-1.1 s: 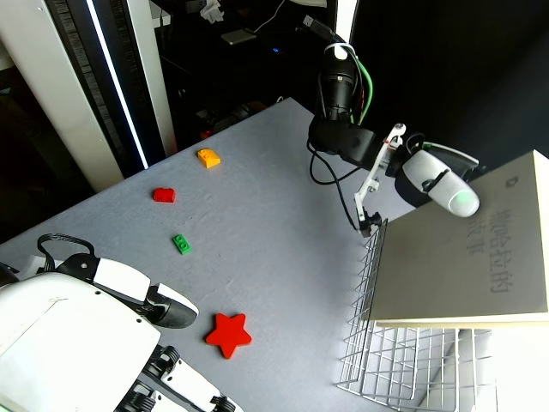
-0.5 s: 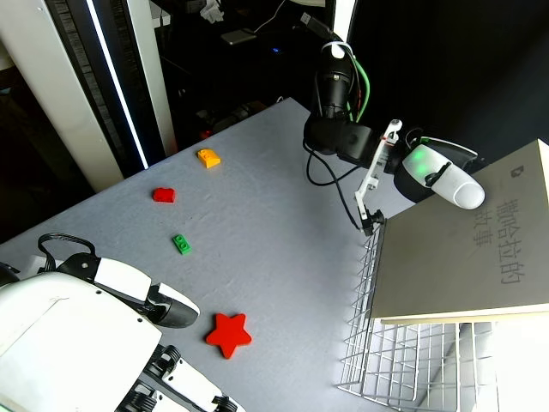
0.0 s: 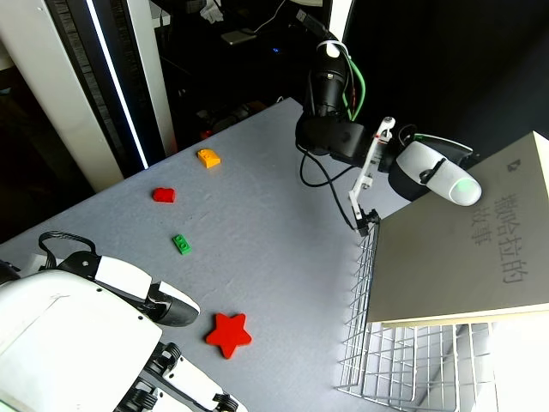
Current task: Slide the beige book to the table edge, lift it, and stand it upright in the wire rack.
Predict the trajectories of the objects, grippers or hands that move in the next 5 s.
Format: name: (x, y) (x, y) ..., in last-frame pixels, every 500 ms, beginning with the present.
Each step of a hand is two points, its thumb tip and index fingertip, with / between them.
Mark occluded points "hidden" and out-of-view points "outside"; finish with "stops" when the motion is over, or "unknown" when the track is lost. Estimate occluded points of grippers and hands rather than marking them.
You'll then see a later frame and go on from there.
beige book: (468, 242) (465, 240) (465, 240) (465, 240) (463, 242) (455, 248) (436, 246) (419, 243) stops
left robot hand: (196, 314)/(249, 410) (195, 318)/(245, 410) (195, 318)/(245, 410) (196, 318)/(245, 410) (195, 318)/(244, 410) (195, 318)/(244, 410) (194, 317)/(243, 410) (194, 315)/(242, 410) (194, 309)/(240, 402) (195, 303)/(238, 394) (188, 302)/(216, 354)
right robot hand: (474, 197)/(498, 213) (472, 195)/(495, 211) (472, 195)/(495, 211) (473, 195)/(496, 211) (475, 192)/(504, 209) (487, 179)/(539, 198) (502, 145)/(547, 186) (507, 114)/(542, 174) (475, 114)/(514, 165) (442, 114)/(486, 155) (405, 97)/(424, 115)

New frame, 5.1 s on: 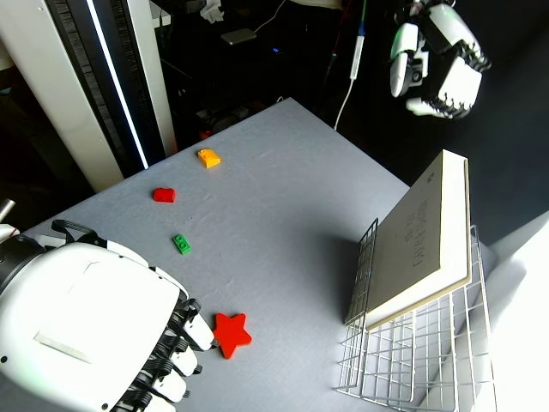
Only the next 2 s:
left robot hand: (186, 302)/(211, 345) (176, 296)/(195, 325) (142, 299)/(190, 305) (178, 218)/(212, 218) (200, 170)/(225, 167)
right robot hand: (397, 93)/(410, 105) (363, 64)/(387, 64) (332, 53)/(355, 57) (336, 56)/(358, 59) (338, 58)/(360, 60)

